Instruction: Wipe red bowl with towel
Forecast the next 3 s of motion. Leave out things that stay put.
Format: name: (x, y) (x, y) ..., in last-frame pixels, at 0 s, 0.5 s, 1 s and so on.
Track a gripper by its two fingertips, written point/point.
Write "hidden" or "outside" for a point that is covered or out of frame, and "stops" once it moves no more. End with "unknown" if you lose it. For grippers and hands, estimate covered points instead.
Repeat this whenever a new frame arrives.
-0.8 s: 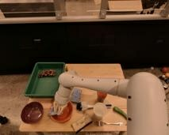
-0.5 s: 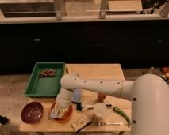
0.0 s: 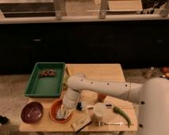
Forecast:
light blue towel: (61, 115) (62, 110) (57, 110) (54, 114) (55, 115) (58, 113) (60, 110)
robot's right gripper: (64, 119)/(63, 118) (65, 114)/(64, 113) (59, 113)/(58, 113) (55, 117)/(54, 116) (60, 122)/(59, 121) (64, 120)/(63, 119) (62, 114)/(61, 114)

